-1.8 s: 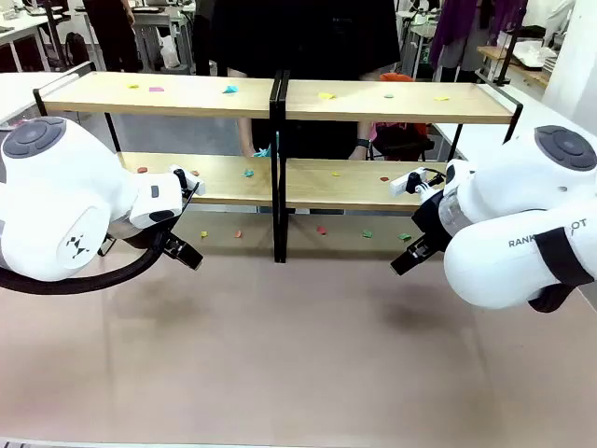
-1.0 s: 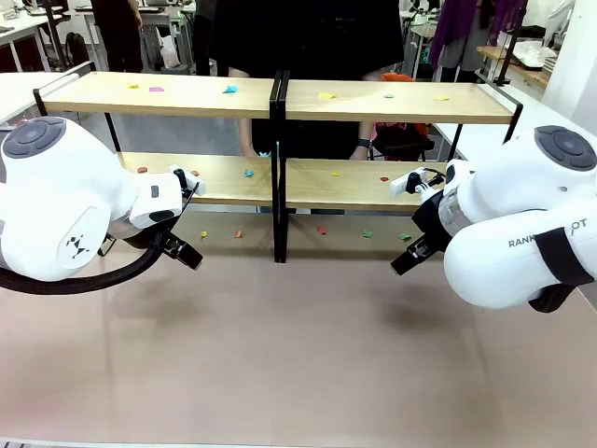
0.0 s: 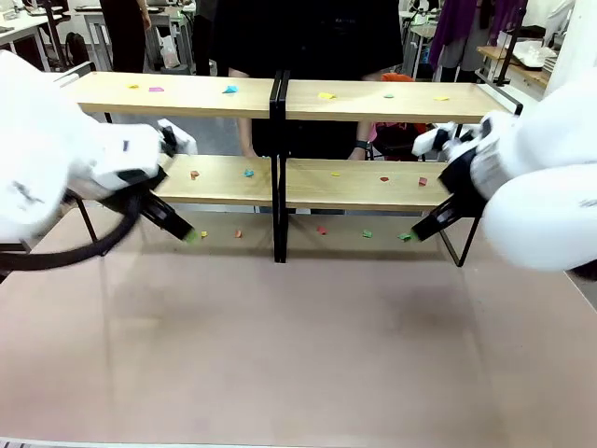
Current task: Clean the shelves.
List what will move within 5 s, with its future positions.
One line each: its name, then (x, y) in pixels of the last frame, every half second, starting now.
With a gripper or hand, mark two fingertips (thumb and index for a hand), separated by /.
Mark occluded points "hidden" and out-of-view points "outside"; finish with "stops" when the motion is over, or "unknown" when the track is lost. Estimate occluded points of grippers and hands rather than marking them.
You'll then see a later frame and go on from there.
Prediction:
turquoise microfiber duster: hidden hidden (283, 172) (281, 169) (273, 133) (259, 45) (247, 6) (232, 0) (202, 2) (191, 11) (187, 12)
hand on the left: (265, 175)/(263, 190) (265, 175)/(263, 190) (265, 175)/(263, 190) (265, 172)/(265, 187) (263, 141)/(268, 153) (253, 47)/(270, 63) (233, 4)/(248, 8) (216, 2)/(229, 0) (198, 11)/(221, 13) (190, 21)/(216, 29) (187, 22)/(212, 31)
hand on the right: (337, 176)/(337, 191) (337, 176)/(337, 191) (339, 177)/(339, 192) (341, 177)/(342, 192) (345, 179)/(348, 193) (349, 180)/(353, 194) stops
robot's left gripper: (184, 229)/(156, 203) (44, 150)/(14, 116) outside outside outside (5, 44)/outside outside outside stops
robot's right gripper: (450, 208)/(415, 229) (549, 144)/(509, 172) outside/(555, 138) outside/(566, 108) outside/(560, 110) outside/(555, 116) (594, 87)/(551, 118) outside/(557, 87) (591, 65)/(554, 86) stops

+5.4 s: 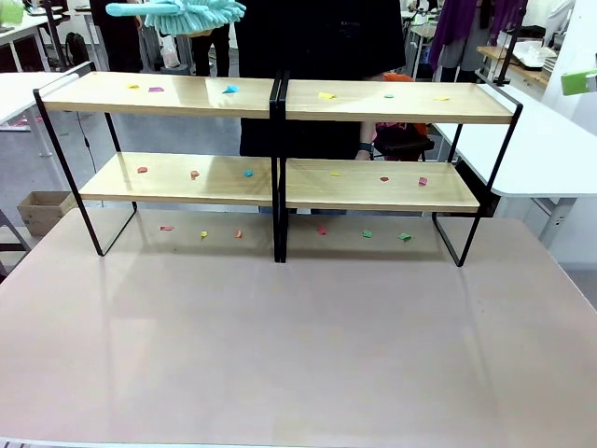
turquoise microfiber duster: (184, 11) (183, 9) (182, 7) (181, 8) (180, 10) (181, 7) (165, 1) hidden hidden hidden (4, 46)
hand on the left: (185, 21)/(210, 30) (184, 20)/(209, 28) (183, 19)/(208, 27) (182, 19)/(207, 28) (182, 21)/(206, 29) (181, 18)/(206, 26) (185, 12)/(202, 9) (213, 68)/(219, 64) (251, 165)/(249, 171) (275, 198)/(271, 210) (302, 176)/(302, 189)
hand on the right: (351, 180)/(354, 194) (350, 180)/(354, 194) (350, 180)/(354, 194) (350, 180)/(354, 194) (350, 180)/(354, 194) (351, 180)/(354, 194) (356, 182)/(361, 196) (365, 189)/(371, 202) (374, 199)/(381, 210) (380, 205)/(387, 215) (374, 195)/(378, 207)
robot's left gripper: outside outside/(121, 25) outside/(131, 39) outside/(148, 36) outside/(159, 6) outside/(164, 11) outside/(162, 4) outside/(84, 1) outside outside outside

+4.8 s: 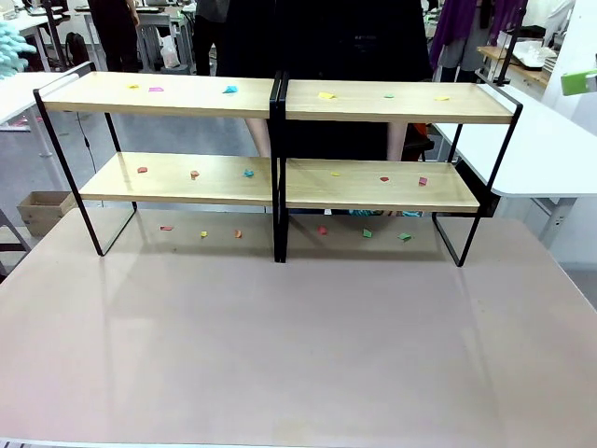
turquoise microfiber duster: (3, 50) (6, 39) (8, 23) (33, 10) (89, 13) hidden (2, 12) (4, 13) (32, 5) (92, 9) (155, 26)
turquoise microfiber duster: (378, 207) (342, 187) (335, 143) (324, 57) (322, 45) (354, 64) (421, 66) (465, 66) (459, 88) (444, 140) (400, 185)
large yellow paper scrap: (326, 95) (326, 95) (326, 95) (326, 95) (330, 96) (367, 98) (414, 101) hidden (449, 253) stops
light green paper scrap: (389, 96) (389, 96) (389, 96) (389, 96) (389, 96) (389, 96) hidden hidden hidden (446, 191) (446, 191)
yellow paper scrap: (442, 98) (442, 98) (442, 98) (442, 98) (442, 98) (442, 98) (442, 98) hidden (479, 167) (467, 226) (463, 249)
hand on the left: (286, 189)/(285, 203) (326, 156)/(328, 166) (313, 158)/(311, 171) (295, 167)/(292, 182) (282, 177)/(278, 191) (281, 177)/(277, 191) (281, 177)/(277, 191) (281, 177)/(277, 191) (281, 177)/(277, 191) (282, 177)/(278, 191) (272, 186)/(267, 199)
hand on the right: (384, 206)/(390, 217) (357, 177)/(360, 193) (362, 127)/(361, 141) (350, 57)/(351, 71) (343, 28)/(344, 44) (359, 30)/(365, 42) (399, 32)/(402, 43) (429, 33)/(420, 51) (424, 58)/(416, 75) (414, 112)/(407, 124) (383, 164)/(383, 176)
robot's left gripper: outside outside outside outside outside outside outside outside outside (59, 17)/(56, 26) (153, 34)/(146, 40)

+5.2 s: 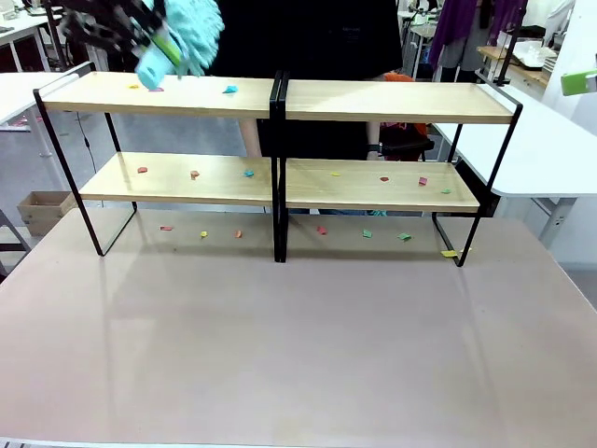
turquoise microfiber duster: (181, 35) (217, 51) (228, 73) (188, 81) (112, 78) (40, 63) (14, 33) (12, 19) stops
turquoise microfiber duster: (375, 201) hidden (375, 209) (327, 195) (279, 137) (262, 126) (234, 141) (192, 141) (155, 134) (148, 128) (261, 125)
yellow paper scrap: (133, 87) (133, 87) (133, 87) hidden hidden hidden (106, 233) stops
pink paper scrap: (156, 90) (156, 90) (156, 90) hidden hidden (66, 91) stops
blue paper scrap: (230, 90) hidden hidden hidden hidden (72, 85) stops
red-orange paper scrap: (142, 170) (142, 170) (142, 170) (142, 170) (142, 170) (142, 170) (142, 170) (134, 186) (120, 213) (109, 234) (109, 234)
orange paper scrap: (194, 175) (194, 175) (194, 175) (194, 175) (194, 175) (194, 175) hidden hidden hidden (125, 213) (125, 213)
hand on the left: (266, 191)/(260, 203) (257, 201)/(252, 211) (256, 194)/(251, 205) (269, 186)/(264, 200) (274, 183)/(268, 197) (273, 181)/(267, 195) (269, 181)/(263, 194) (266, 180)/(260, 194) stops
hand on the right: (365, 185)/(370, 198) (362, 191)/(368, 203) (367, 190)/(373, 203) (346, 160)/(349, 172) (308, 102)/(307, 114) (279, 87)/(276, 100) (262, 97)/(258, 110) (240, 101)/(234, 114) (215, 103)/(205, 115) (212, 107)/(202, 118) (300, 118)/(303, 127)
robot's left gripper: (184, 65)/(176, 70) (219, 83)/(212, 87) (223, 100)/(217, 104) (179, 108)/(172, 111) (90, 111)/(82, 113) (13, 89)/(4, 91) outside outside outside outside outside

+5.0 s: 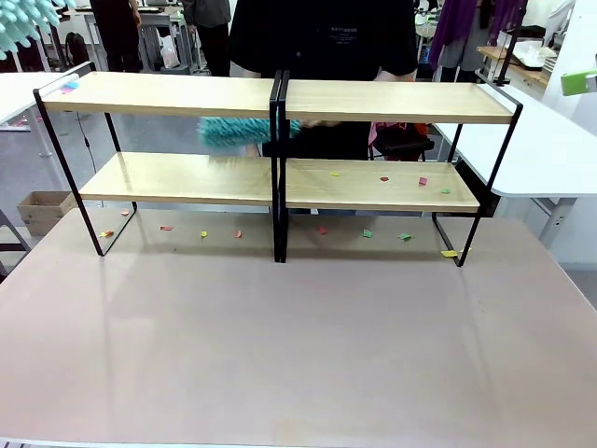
turquoise microfiber duster: (9, 19) (35, 35) (47, 47) (39, 58) (31, 70) (24, 55) (19, 23) (40, 32) (23, 43) (19, 45) (15, 48)
turquoise microfiber duster: (261, 125) (351, 199) (370, 207) (370, 207) (370, 207) (358, 173) (338, 117) (313, 133) (335, 146) (355, 139) (374, 133)
pink paper scrap: (66, 91) (66, 91) (66, 91) hidden hidden hidden (107, 172) stops
blue paper scrap: (72, 85) (72, 85) (72, 85) hidden hidden hidden (104, 246) stops
light green paper scrap: (446, 191) (446, 191) (446, 191) (446, 191) (446, 191) (446, 191) (446, 191) (446, 191) (445, 194) (443, 209) (441, 224)
small yellow paper scrap: (335, 175) (335, 175) (335, 175) (335, 175) (335, 175) (335, 175) (335, 175) (335, 175) (344, 179) (378, 194) (411, 210)
dark red paper scrap: (384, 178) (384, 178) (384, 178) (384, 178) (384, 178) (384, 178) (384, 178) (384, 178) (388, 182) (407, 199) (425, 216)
hand on the left: (262, 180)/(257, 194) (263, 185)/(257, 199) (260, 191)/(255, 203) (259, 191)/(253, 203) (257, 190)/(252, 203) (264, 186)/(258, 200) (276, 181)/(271, 195) stops
hand on the right: (300, 118)/(303, 127) (360, 165)/(364, 177) (363, 187)/(368, 200) (363, 185)/(369, 199) (364, 184)/(369, 197) (366, 145)/(369, 159) (369, 82)/(369, 96) (338, 84)/(337, 98) (350, 91)/(352, 105) (363, 91)/(366, 105) (375, 91)/(380, 104)

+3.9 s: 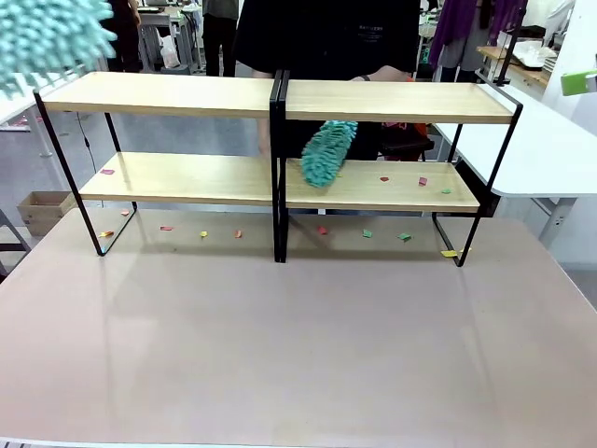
turquoise microfiber duster: (23, 42) (19, 45) (16, 47) (12, 50) (12, 68) (19, 110) (27, 152) (49, 219) (74, 292) (93, 283) (152, 275)
turquoise microfiber duster: (331, 147) (351, 141) (371, 134) (390, 127) (402, 123) hidden hidden hidden (334, 193) (334, 163) (316, 200)
light green paper scrap: (446, 191) (444, 206) (441, 221) (439, 236) (437, 245) stops
small yellow paper scrap: (338, 175) (371, 191) (405, 207) (438, 223) (458, 232) stops
dark red paper scrap: (384, 178) (403, 195) (422, 212) (440, 230) (451, 240) stops
hand on the left: (275, 181)/(270, 195) (275, 181)/(270, 195) (276, 181)/(270, 195) (276, 181)/(270, 195) (273, 184)/(269, 198) (266, 193)/(263, 205) (259, 201)/(258, 211) (259, 197)/(257, 208) (261, 189)/(256, 202) (270, 186)/(264, 200) (271, 186)/(266, 200)
hand on the right: (348, 91)/(349, 105) (360, 91)/(363, 105) (373, 91)/(377, 104) (385, 91)/(392, 103) (388, 108)/(396, 119) (377, 149)/(384, 161) (366, 191)/(373, 203) (362, 180)/(369, 192) (360, 157)/(368, 167) (350, 133)/(358, 147) (330, 155)/(338, 166)
robot's left gripper: outside outside outside outside outside outside outside outside outside outside (106, 314)/(101, 311)

